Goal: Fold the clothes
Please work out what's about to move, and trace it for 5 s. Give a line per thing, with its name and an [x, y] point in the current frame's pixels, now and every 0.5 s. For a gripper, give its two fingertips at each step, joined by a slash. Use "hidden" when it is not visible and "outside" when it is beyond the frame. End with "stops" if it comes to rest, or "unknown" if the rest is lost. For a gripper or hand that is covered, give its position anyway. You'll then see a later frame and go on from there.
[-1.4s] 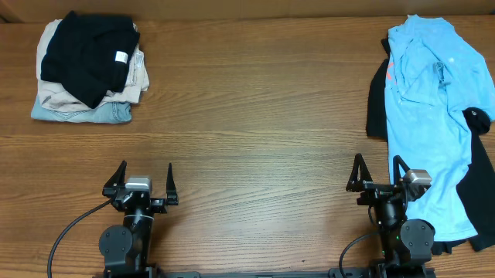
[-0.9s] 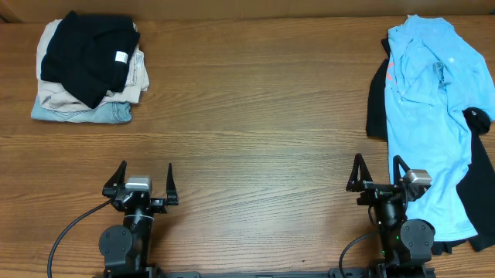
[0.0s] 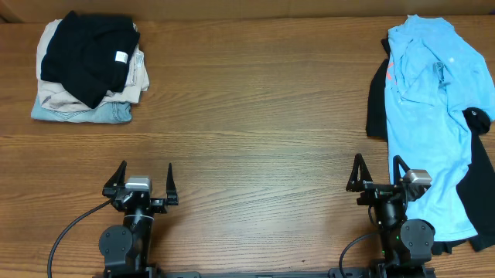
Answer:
robot's left gripper: [126, 162]/[169, 164] [126, 162]/[169, 164] [123, 163]/[166, 164] [124, 162]/[167, 163] [102, 141]/[152, 142] [98, 93]/[147, 94] [121, 89]/[160, 88] [130, 91]/[167, 90] stops
robot's right gripper: [355, 158]/[393, 160] [355, 158]/[393, 160] [355, 158]/[393, 160] [357, 156]/[396, 156] [373, 138]/[423, 136] [371, 81]/[421, 82] [355, 63]/[396, 67] [422, 68]/[452, 80] [423, 89]/[443, 99] [426, 93]/[443, 101] [425, 102]/[436, 107]

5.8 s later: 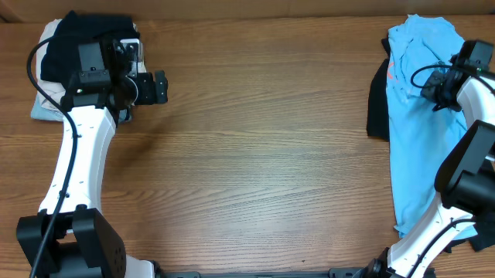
light blue t-shirt: [433, 120] [384, 133] [336, 146] [287, 159] [285, 161] [285, 161] [285, 161] [284, 161] [272, 159] [254, 157] [243, 156]
robot's left gripper: [130, 83]/[166, 83] [129, 77]/[165, 76] [108, 72]/[146, 68] [90, 77]/[130, 71] [137, 61]/[175, 69] [225, 81]/[251, 105] [223, 97]/[246, 121] [211, 103]/[236, 125] [163, 113]/[195, 123] [109, 138]/[145, 137] [100, 110]/[138, 110]
robot's right gripper: [437, 94]/[437, 94] [397, 86]/[397, 86] [269, 110]/[270, 110] [187, 183]/[190, 180] [260, 96]/[280, 91] [334, 65]/[356, 70] [335, 71]/[357, 75] [335, 70]/[358, 74] [337, 70]/[360, 74] stops

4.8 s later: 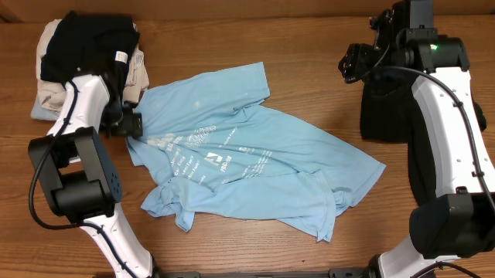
robot's left gripper: [97, 137]/[134, 136] [130, 78]/[165, 84] [160, 70]/[189, 85] [179, 70]/[204, 85] [206, 64]/[230, 82] [209, 72]/[224, 81] [216, 77]/[217, 77] [211, 58]/[230, 69] [241, 76]/[261, 88] [236, 74]/[261, 89] [248, 80]/[262, 90]

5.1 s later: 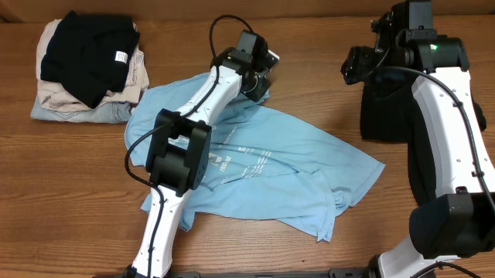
light blue t-shirt: [243, 156] [243, 157] [244, 159] [244, 159] [244, 159] [244, 158] [246, 150] [241, 150] [236, 150] stops
robot's left gripper: [253, 84]/[260, 90] [240, 90]/[241, 90] [221, 84]/[242, 93] [224, 87]/[247, 97] [229, 83]/[249, 92] [233, 88]/[234, 88] [205, 28]/[206, 29] [164, 26]/[165, 26] [156, 28]/[157, 28] [156, 32]/[157, 32] [157, 33]/[158, 33]
robot's right gripper: [341, 73]/[367, 78] [341, 73]/[367, 78] [341, 73]/[367, 78] [341, 73]/[367, 78] [341, 74]/[367, 78] [341, 74]/[367, 79] [340, 91]/[366, 97] [334, 120]/[356, 125] [335, 123]/[356, 128] [337, 118]/[356, 122] [327, 119]/[344, 120]

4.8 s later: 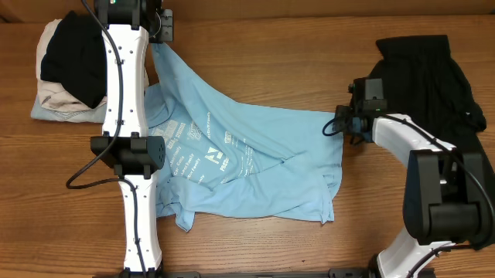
light blue t-shirt: [234, 151] [234, 151] [235, 147] [226, 75] [259, 70] [254, 138] [236, 164] [234, 157] [237, 146] [239, 141] [233, 155]
robot's left gripper: [157, 32]/[158, 32] [157, 33]/[158, 33] [157, 32]/[158, 33] outside outside outside outside outside [141, 6]/[142, 6] [153, 30]/[154, 30] [141, 70]/[142, 70]
robot's right gripper: [336, 119]/[353, 120] [329, 118]/[344, 119] [338, 107]/[338, 107] [384, 38]/[385, 38] [451, 45]/[451, 45] outside outside [427, 79]/[428, 79] [385, 55]/[385, 55] [371, 66]/[371, 66] [361, 93]/[361, 93]

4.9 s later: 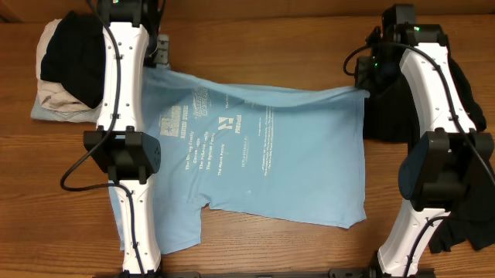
light blue t-shirt: [234, 154] [232, 157] [234, 150] [240, 134] [249, 124] [246, 137] [242, 151] [239, 155] stops
robot's left gripper: [148, 64]/[149, 64] [121, 77]/[122, 77] [137, 69]/[138, 69] [140, 24]/[141, 24] [150, 2]/[151, 2] [152, 35]/[153, 35] [149, 68]/[150, 68] [146, 89]/[147, 89] [151, 117]/[152, 117] [132, 116]/[169, 118] [89, 60]/[139, 57]
robot's right gripper: [362, 88]/[362, 88] [363, 103]/[363, 103] [363, 77]/[363, 77] [375, 43]/[375, 43] [399, 40]/[400, 40] [390, 63]/[390, 63] [383, 86]/[383, 86] [375, 114]/[376, 114] [370, 134]/[371, 134] [362, 141]/[374, 146] [386, 103]/[411, 111]

